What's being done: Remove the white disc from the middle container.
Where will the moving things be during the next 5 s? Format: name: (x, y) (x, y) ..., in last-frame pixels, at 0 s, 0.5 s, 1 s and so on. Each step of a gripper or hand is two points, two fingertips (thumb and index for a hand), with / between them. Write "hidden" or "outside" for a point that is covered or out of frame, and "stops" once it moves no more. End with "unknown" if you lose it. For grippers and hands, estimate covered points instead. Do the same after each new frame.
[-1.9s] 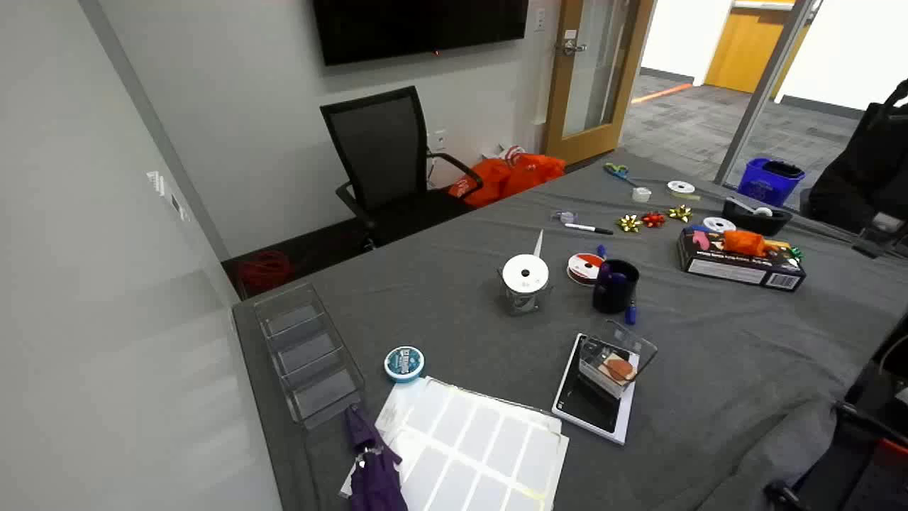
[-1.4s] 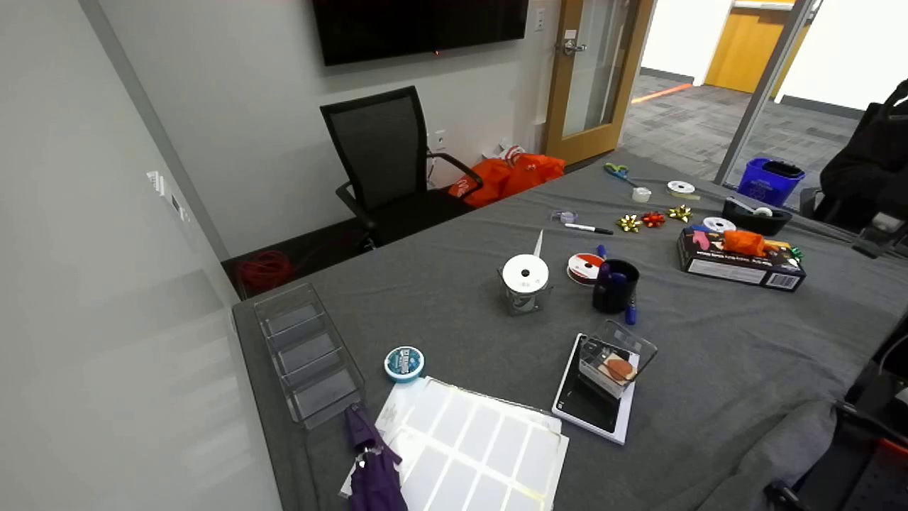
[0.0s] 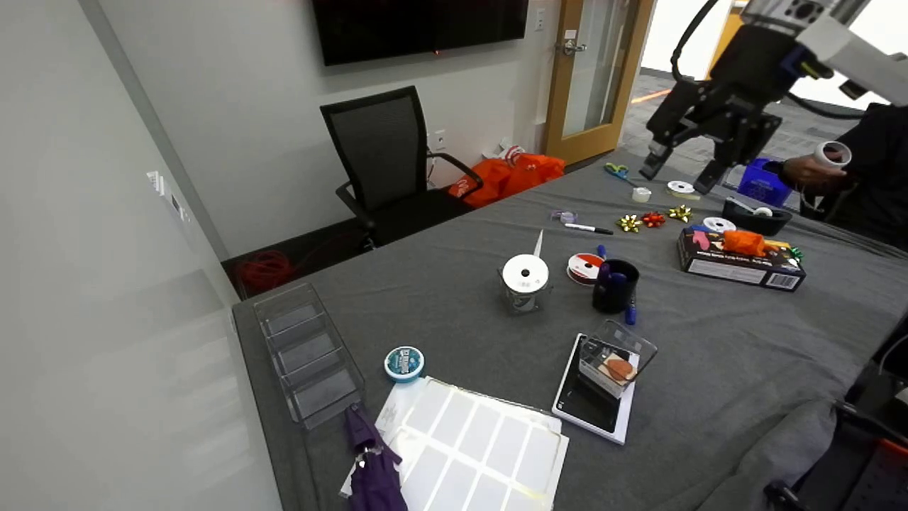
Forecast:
person's hand: (829, 158)/(844, 172) outside outside (901, 188)/(906, 198) (898, 204)/(905, 213) (897, 205)/(905, 214) (897, 207)/(905, 214) (898, 82)/(905, 90) (898, 114)/(905, 122) (895, 127)/(905, 136) (888, 131)/(899, 141)
gripper: (700, 187)/(652, 174) (640, 160)/(601, 158) (632, 157)/(594, 155) (623, 166)/(592, 169) (605, 192)/(580, 193) (601, 215)/(577, 212) (582, 221)/(562, 218) (578, 224)/(559, 220) (574, 229)/(556, 225) (560, 248)/(545, 240) (542, 260)/(526, 253)

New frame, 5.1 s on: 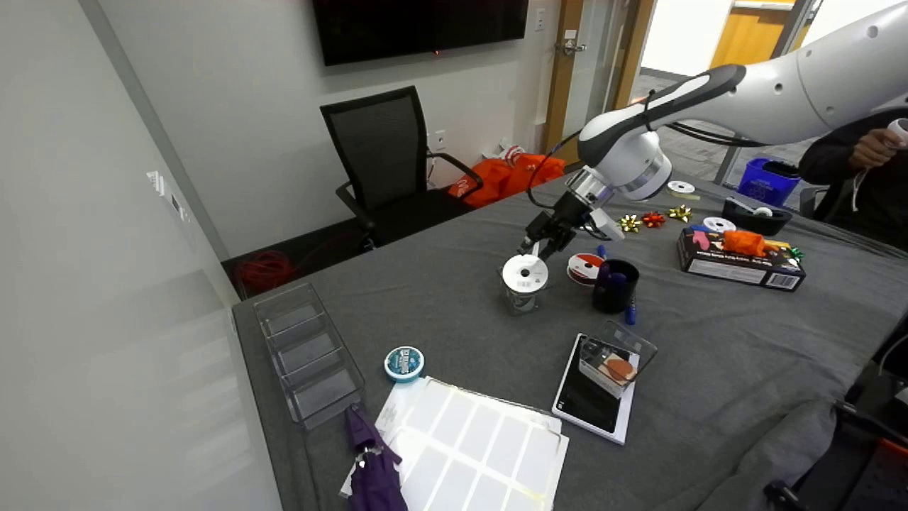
person's hand: (887, 132)/(898, 142) (894, 123)/(903, 132) (896, 119)/(905, 128) (895, 117)/(905, 126) (894, 108)/(905, 118) (887, 119)/(903, 127) (890, 126)/(904, 135) (884, 124)/(900, 133) (890, 116)/(905, 125) (887, 113)/(903, 121) (893, 103)/(906, 112)
gripper: (540, 261)/(524, 254) (538, 266)/(521, 261) (545, 265)/(528, 262) (549, 267)/(530, 264) (549, 255)/(531, 251) (546, 253)/(532, 251) (554, 256)/(534, 253) (546, 271)/(532, 270) stops

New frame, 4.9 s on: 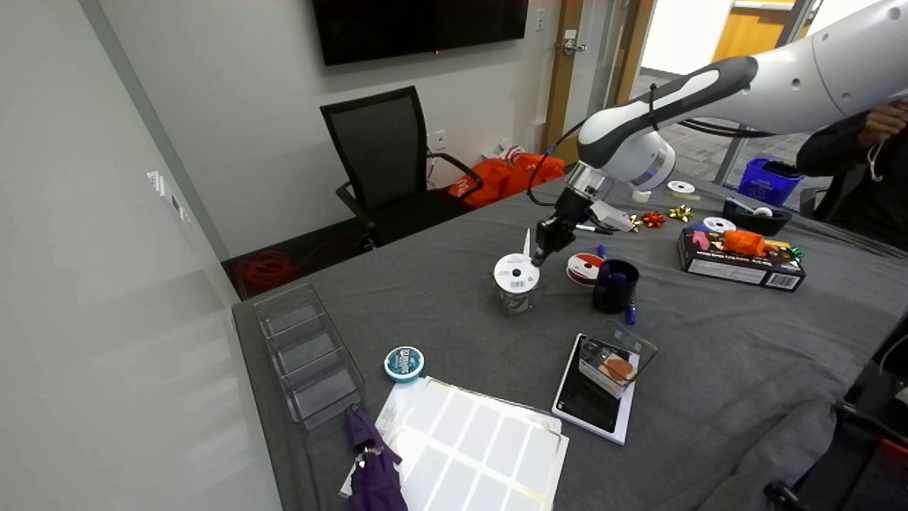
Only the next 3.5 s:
white ribbon spool: (516, 274) (517, 264) (546, 250) (602, 277) (658, 304) (702, 325) stops
gripper: (538, 264)/(537, 264) (535, 250)/(535, 250) (566, 234)/(566, 233) (653, 248)/(653, 248) (713, 273)/(713, 273) (708, 286)/(713, 287) (682, 271)/(693, 276) (656, 254)/(669, 266)

